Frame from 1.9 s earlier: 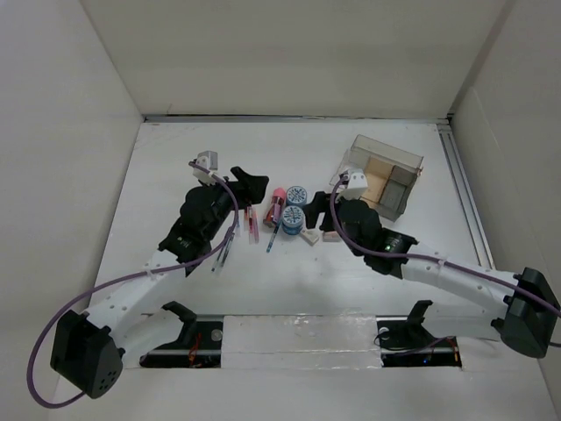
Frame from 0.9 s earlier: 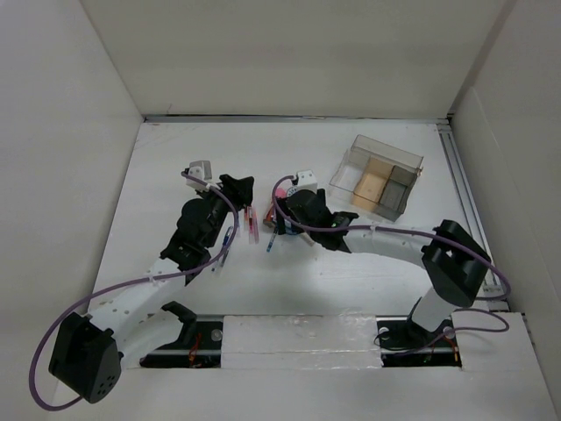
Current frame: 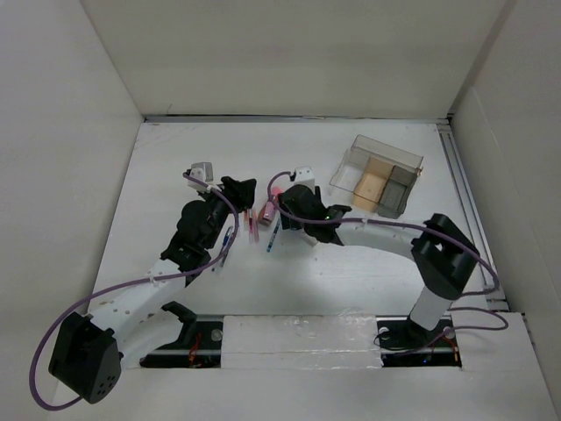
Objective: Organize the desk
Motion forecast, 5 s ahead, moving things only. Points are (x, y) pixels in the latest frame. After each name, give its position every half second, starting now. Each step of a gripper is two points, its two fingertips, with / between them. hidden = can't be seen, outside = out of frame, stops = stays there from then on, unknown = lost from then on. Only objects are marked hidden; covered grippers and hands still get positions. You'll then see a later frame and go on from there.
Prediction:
blue jar with patterned lid: hidden (296, 200) (296, 200) (296, 200) (296, 200) (296, 200) (301, 197) (330, 180) (344, 176) (343, 183) (343, 183)
robot's left gripper: (238, 180)/(253, 179) (240, 181)/(254, 179) (241, 181)/(256, 180) (241, 181)/(256, 180) (239, 181)/(253, 179) (237, 181)/(251, 179) (238, 181)/(252, 180) (238, 181)/(252, 180) (239, 182)/(253, 180) (237, 182)/(253, 180) (222, 183)/(237, 178)
robot's right gripper: (286, 213)/(306, 209) (336, 160)/(357, 163) (346, 155)/(365, 159) (344, 149)/(370, 155) (308, 180)/(325, 180) (284, 198)/(310, 193) (291, 195)/(310, 192) (333, 154)/(353, 157) (339, 164)/(359, 167) (336, 171)/(362, 175) (274, 185)/(296, 182)

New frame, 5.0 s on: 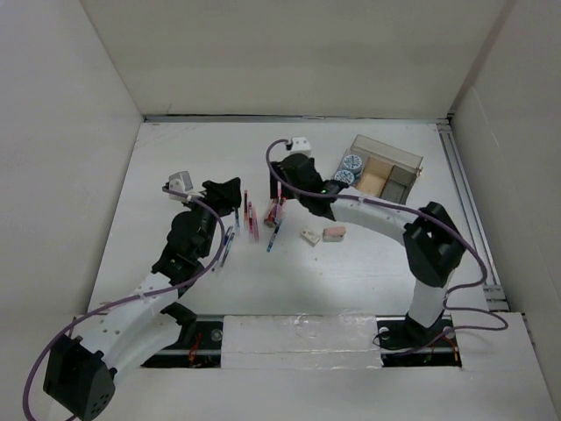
clear tube with pink cap: (275, 207) (275, 207) (273, 207) (268, 190) (351, 149) (377, 158) (376, 175) (376, 174) (374, 181) stops
robot's left gripper: (222, 183)/(237, 178) (226, 185)/(242, 180) (228, 185)/(243, 180) (228, 184)/(244, 180) (230, 184)/(246, 180) stops
robot's right gripper: (273, 185)/(296, 182) (265, 202)/(284, 202) (266, 205)/(277, 206) (261, 187)/(271, 188) (353, 127)/(363, 133) (382, 144)/(391, 152) (373, 171)/(382, 178) (386, 150)/(395, 158) (374, 170)/(383, 178) (367, 164)/(367, 165) (305, 231)/(325, 227)

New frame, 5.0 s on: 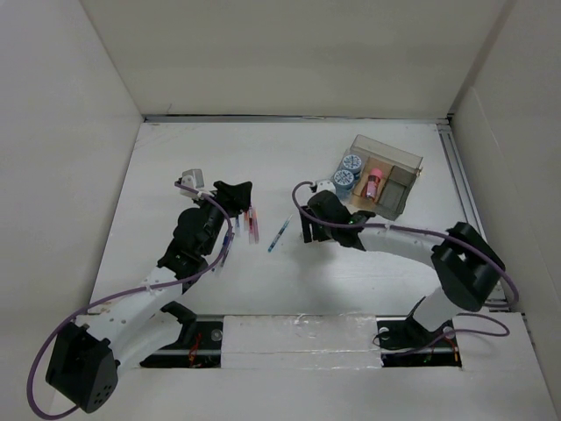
small white box: (309, 236) hidden hidden hidden hidden (380, 158) stops
robot's right gripper: (305, 233)/(324, 228) (305, 234)/(313, 232) (323, 178)/(331, 179) (373, 144)/(380, 148) (378, 139)/(385, 142) (376, 149)/(380, 151) (325, 208)/(350, 211) (322, 233)/(349, 232) (323, 233)/(342, 231) (335, 176)/(354, 180) (384, 145)/(400, 156)

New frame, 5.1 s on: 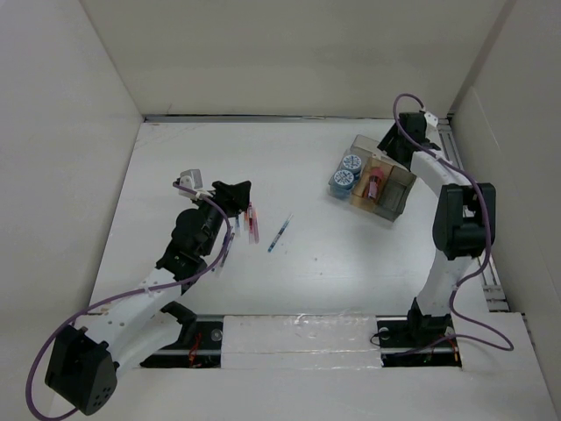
light blue pen: (280, 233) (280, 233) (280, 233) (280, 233) (281, 234) (291, 238) (333, 204) (396, 187) (402, 195) stops
robot's left gripper: (233, 184)/(248, 181) (233, 184)/(248, 181) (228, 183)/(243, 179) (218, 185)/(231, 178) (220, 186)/(234, 179) (222, 186)/(236, 180) (228, 187)/(242, 181) (231, 188)/(245, 182) (232, 189)/(246, 183) (214, 189)/(227, 182) (211, 189)/(223, 182)
robot's right gripper: (384, 147)/(400, 157) (382, 144)/(400, 156) (352, 159)/(352, 159) (279, 221)/(292, 219) (281, 227)/(291, 226) (290, 230)/(291, 230) (350, 172)/(352, 173) (407, 179)/(408, 180) (395, 180)/(410, 189) (290, 185)/(296, 185) (255, 216)/(263, 214)

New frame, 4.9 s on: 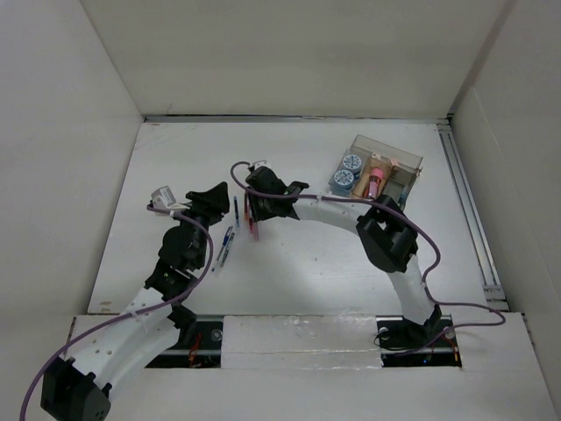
pink-purple highlighter pen: (255, 225) (255, 225) (256, 225) (269, 224) (357, 201) (399, 190) (392, 195) stops
red pen: (251, 222) (251, 222) (250, 222) (248, 223) (248, 223) (248, 223) (248, 223) (248, 223) hidden hidden (297, 190)
orange pen: (245, 210) (245, 210) (244, 210) (234, 210) stops
robot's left gripper: (211, 189)/(223, 182) (212, 189)/(224, 182) (201, 193)/(212, 185) (198, 197)/(208, 187) (214, 195)/(226, 187) (221, 193)/(235, 187) (221, 193)/(235, 186) (201, 191)/(211, 183) (198, 192)/(208, 184) (198, 193)/(207, 185) (214, 192)/(226, 185)
robot's right gripper: (254, 216)/(263, 213) (254, 220)/(261, 218) (256, 223)/(260, 222) (264, 225)/(264, 225) (366, 177)/(366, 177) (405, 182)/(405, 182) (384, 176)/(387, 177) (261, 211)/(268, 209) (250, 232)/(260, 229) (256, 231)/(256, 231) (306, 193)/(306, 193)

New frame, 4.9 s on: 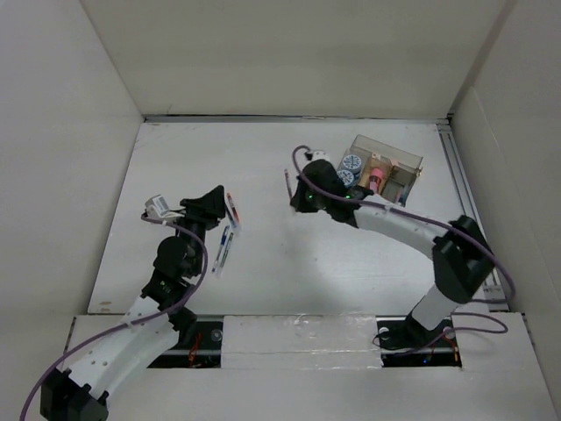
red pen: (289, 190) (354, 191) (398, 193) stops
orange pen: (234, 210) (234, 210) (234, 210) (234, 210) (234, 210) (232, 210) (231, 210) (236, 212) (287, 206) (359, 196) (397, 193)
robot's left gripper: (209, 193)/(221, 185) (229, 188)/(243, 183) (229, 188)/(243, 183) (215, 187)/(227, 181) (196, 194)/(205, 186) (196, 194)/(204, 187) (196, 194)/(204, 187) (196, 194)/(204, 187) (199, 194)/(208, 187) (230, 188)/(245, 182) (234, 188)/(248, 183)
robot's right gripper: (294, 202)/(294, 202) (384, 195)/(384, 195) (389, 192)/(396, 197) (314, 191)/(314, 191) (241, 212)/(249, 211) (235, 215)/(241, 214) (234, 216)/(239, 214) (238, 220)/(239, 220) (259, 220)/(260, 220) (372, 190)/(372, 190) (394, 193)/(395, 193)

